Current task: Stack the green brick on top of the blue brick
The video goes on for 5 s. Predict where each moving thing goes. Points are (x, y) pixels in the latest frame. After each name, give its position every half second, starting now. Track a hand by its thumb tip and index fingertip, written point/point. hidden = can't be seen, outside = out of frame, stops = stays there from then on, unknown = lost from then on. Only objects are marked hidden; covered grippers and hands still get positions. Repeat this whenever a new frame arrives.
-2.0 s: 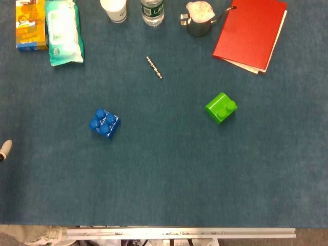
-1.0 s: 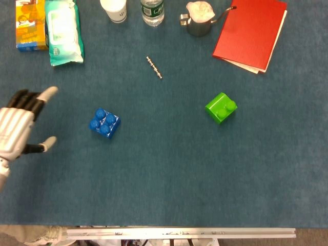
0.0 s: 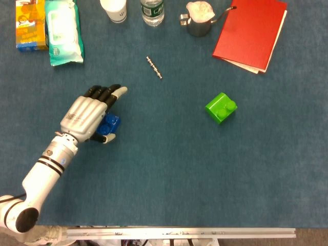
blue brick: (105, 124) (105, 124) (96, 114) (89, 109) (93, 107) (121, 107) (151, 112) (156, 115) stops
left robot hand: (114, 135)/(126, 89) (120, 137)/(134, 93) (100, 127)/(110, 82) (87, 121)/(94, 82) (93, 119)/(97, 91) (121, 119)/(128, 91) (150, 125)/(158, 97) (155, 127)/(165, 96) (155, 124)/(169, 85) (139, 115)/(152, 71) (72, 107)/(68, 59)

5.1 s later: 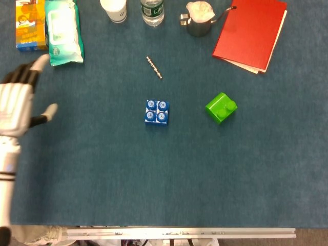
green brick: (221, 108) (221, 108) (221, 108) (221, 108) (221, 108) (221, 108) (214, 106) (190, 109) (182, 133) (178, 137) (181, 124)
left robot hand: (56, 106)/(48, 56) (30, 125)/(19, 78) (23, 135)/(12, 89) (23, 139)/(12, 93) (22, 141)/(10, 95) (20, 142)/(7, 95) (19, 142)/(6, 95) (20, 143)/(7, 96) (21, 143)/(8, 97) (21, 144)/(7, 98) (19, 145)/(6, 98)
right robot hand: outside (296, 122)/(281, 86) (261, 119)/(241, 88) (242, 118)/(221, 91) (233, 120)/(210, 97) (226, 121)/(205, 99) (219, 119)/(200, 98) (196, 121)/(175, 99) (191, 144)/(167, 126) (186, 147)/(162, 130) (188, 135)/(166, 117)

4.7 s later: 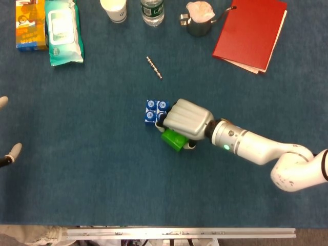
green brick: (177, 136) (184, 116) (181, 97) (172, 97) (162, 103) (159, 103) (157, 104) (157, 106) (156, 97) (148, 86) (138, 86)
left robot hand: (20, 145)/(7, 98) (19, 145)/(5, 99) (19, 145)/(5, 99) (22, 146)/(10, 99) (25, 146)/(12, 100) (26, 147)/(14, 101) (27, 148)/(16, 102) (28, 149)/(18, 102) (27, 149)/(17, 102) (21, 149)/(10, 103) (18, 150)/(6, 104)
right robot hand: (184, 147)/(161, 130) (190, 127)/(169, 108) (187, 109)/(167, 87) (177, 110)/(159, 87) (167, 115)/(149, 92) (162, 116)/(145, 92) (159, 117)/(143, 92) (159, 120)/(143, 94) (158, 111)/(143, 85) (150, 101)/(135, 74) (141, 99)/(125, 74)

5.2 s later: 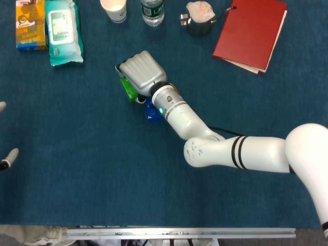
blue brick: (157, 107) (157, 107) (159, 108) hidden (167, 111) stops
green brick: (134, 87) (128, 95) (133, 106) (142, 114) (141, 113) (154, 111) (166, 107) stops
right robot hand: (137, 99)/(121, 75) (130, 108)/(113, 85) (137, 117)/(118, 96) (147, 126)/(126, 106) (146, 125)/(125, 105) (160, 123)/(138, 104) (172, 119)/(151, 99) (173, 119)/(151, 101) stops

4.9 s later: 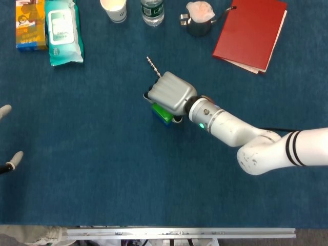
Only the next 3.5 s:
left robot hand: (22, 153)/(10, 107) (22, 153)/(10, 107) (21, 154)/(10, 108) (21, 153)/(10, 107) (20, 150)/(8, 105) (14, 143)/(0, 99) stops
right robot hand: (173, 120)/(151, 103) (173, 121)/(152, 104) (173, 122)/(152, 105) (175, 122)/(152, 103) (184, 112)/(149, 79) (224, 95)/(202, 59) outside outside

